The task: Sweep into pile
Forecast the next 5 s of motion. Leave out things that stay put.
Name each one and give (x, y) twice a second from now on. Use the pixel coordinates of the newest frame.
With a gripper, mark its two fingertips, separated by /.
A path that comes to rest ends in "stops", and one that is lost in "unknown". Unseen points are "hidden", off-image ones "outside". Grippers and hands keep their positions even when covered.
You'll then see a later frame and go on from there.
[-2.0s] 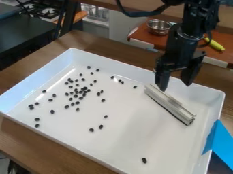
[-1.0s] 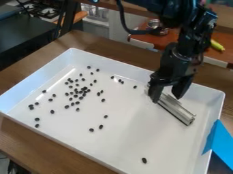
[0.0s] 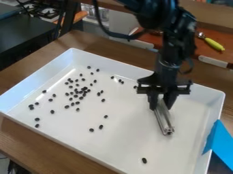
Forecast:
silver metal bar: (162, 112) (143, 107) (110, 104) (68, 104) (36, 106) (40, 107) (99, 115) (166, 144) (188, 155) (146, 150) (105, 145)
white tray: (118, 112) (118, 112) (118, 112) (118, 112) (115, 115) (113, 117) (113, 117) (113, 117) (113, 117) (112, 119) (110, 122)
black beans: (78, 96) (78, 96) (75, 95) (66, 95) (55, 99) (49, 102) (49, 102) (49, 102) (49, 102) (45, 105) (42, 108)
robot gripper: (153, 110)/(169, 109) (136, 107)/(151, 107) (103, 103)/(117, 105) (59, 101)/(73, 103) (26, 103)/(41, 106) (30, 102)/(46, 105) (91, 114)/(107, 116) (156, 140)/(174, 141) (177, 151)/(196, 152) (137, 146)/(154, 148) (96, 141)/(112, 144)

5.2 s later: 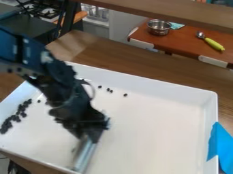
silver metal bar: (88, 143) (57, 133) (37, 125) (60, 111) (93, 108) (122, 108) (131, 105) (109, 97) (84, 86) (63, 79) (56, 85)
white tray: (110, 122) (109, 123) (109, 123) (109, 123) (109, 123) (109, 123) (110, 122) (112, 119) (114, 116) (115, 116) (112, 119)
black beans: (40, 109) (38, 109) (37, 108) (36, 108) (36, 108) (36, 108) (37, 106) (39, 102) (39, 97) (35, 96) (30, 103)
robot gripper: (80, 139)/(95, 143) (50, 127)/(64, 132) (29, 119)/(44, 126) (53, 106)/(68, 111) (86, 104)/(101, 107) (114, 106)/(129, 108) (123, 104)/(137, 105) (101, 95)/(114, 96) (76, 84)/(88, 85) (55, 78)/(68, 77) (48, 85)/(62, 81)

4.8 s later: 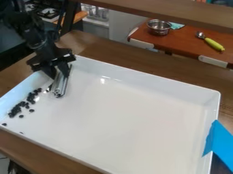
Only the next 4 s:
silver metal bar: (61, 80) (51, 91) (45, 98) (60, 99) (86, 97) (100, 91) (104, 84) (112, 73) (117, 65)
white tray: (115, 116) (109, 123) (106, 128) (107, 131) (108, 130) (111, 122) (114, 117) (115, 115) (115, 115)
black beans: (35, 96) (24, 112) (20, 124) (21, 128) (22, 125) (27, 112) (33, 101) (35, 97) (35, 97)
robot gripper: (54, 79)/(67, 77) (42, 92)/(56, 87) (36, 100)/(51, 94) (51, 101)/(66, 95) (78, 98)/(92, 92) (92, 91)/(104, 85) (96, 84)/(108, 78) (103, 75)/(115, 68) (108, 68)/(121, 60)

